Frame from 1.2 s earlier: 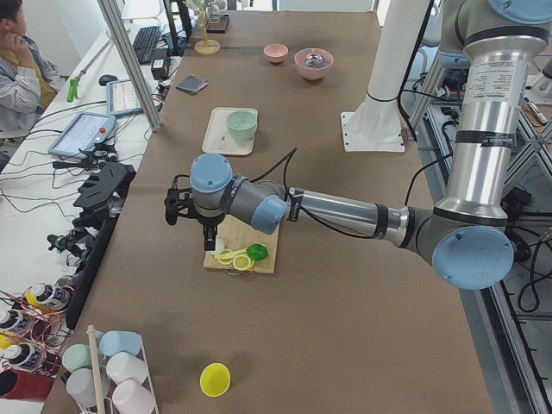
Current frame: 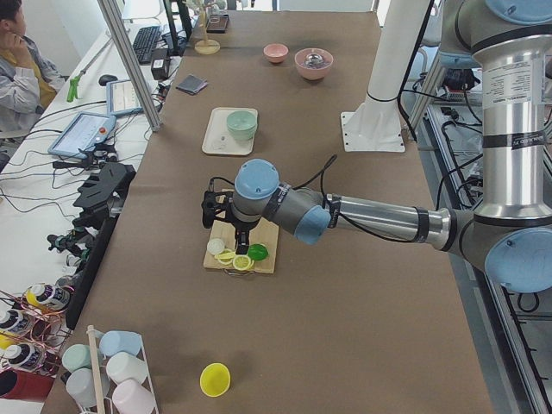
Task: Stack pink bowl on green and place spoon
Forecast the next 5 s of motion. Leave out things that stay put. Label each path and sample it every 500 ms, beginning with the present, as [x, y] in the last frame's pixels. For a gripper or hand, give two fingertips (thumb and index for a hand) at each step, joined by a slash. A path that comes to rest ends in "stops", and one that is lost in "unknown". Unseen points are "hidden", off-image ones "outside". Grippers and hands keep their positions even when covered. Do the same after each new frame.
small pink bowl: [275, 53] [275, 53] [275, 53] [275, 53] [275, 53] [271, 54] [255, 54] [241, 56] [245, 73] [250, 90] [253, 103]
white spoon: hidden hidden [248, 205] [248, 205] [248, 205] [248, 205] [248, 205] [248, 205] [248, 202] [248, 200] [246, 187]
left gripper: [241, 254]/[242, 251] [238, 239]/[239, 236] [235, 224]/[236, 221] [235, 213]/[235, 209] [236, 205]/[236, 202] [238, 204]/[238, 201] [240, 206]/[240, 202] [241, 207]/[241, 203] [241, 204]/[241, 201] [240, 201]/[240, 198] [239, 189]/[239, 186]
right gripper: outside outside [260, 30]/[260, 28] [262, 37]/[262, 35] [267, 45]/[267, 43] [270, 49]/[270, 47] [256, 50]/[256, 47] [243, 51]/[244, 48] [248, 68]/[249, 65] [253, 84]/[254, 82] [256, 98]/[257, 96]
human hand: [15, 37]/[19, 34] [14, 37]/[18, 33] [14, 36]/[17, 32] [14, 36]/[17, 32] [17, 36]/[20, 31] [24, 35]/[26, 29] [28, 36]/[30, 30] [33, 37]/[33, 32] [31, 35]/[31, 29] stops

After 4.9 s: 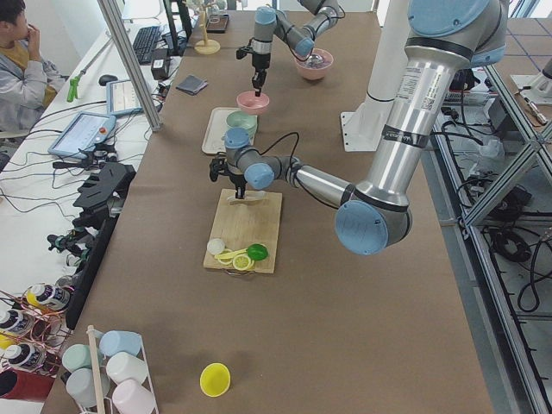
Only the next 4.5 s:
small pink bowl: [253, 103] hidden hidden hidden [241, 117] stops
white spoon: [248, 198] [242, 160] [238, 130] [236, 115] [235, 106] hidden hidden hidden [236, 123] [236, 123]
left gripper: [240, 199]/[240, 197] [238, 162]/[238, 160] [237, 133]/[237, 130] [236, 117]/[236, 115] [232, 122]/[233, 119] [225, 158]/[226, 156] [221, 203]/[223, 200] [219, 251]/[222, 248] [217, 288]/[221, 284] [216, 287]/[220, 284]
right gripper: [257, 97]/[258, 94] [253, 103]/[254, 100] [249, 98]/[250, 95] [247, 71]/[248, 69] [244, 54]/[245, 51] [241, 49]/[242, 48] [242, 38]/[243, 36] [245, 24]/[245, 22] [246, 12]/[247, 11] [245, 9]/[246, 8]
human hand: [28, 32]/[28, 25] [31, 37]/[32, 31] [30, 40]/[33, 34] [22, 39]/[24, 34] [17, 39]/[19, 34] [15, 38]/[18, 34] stops

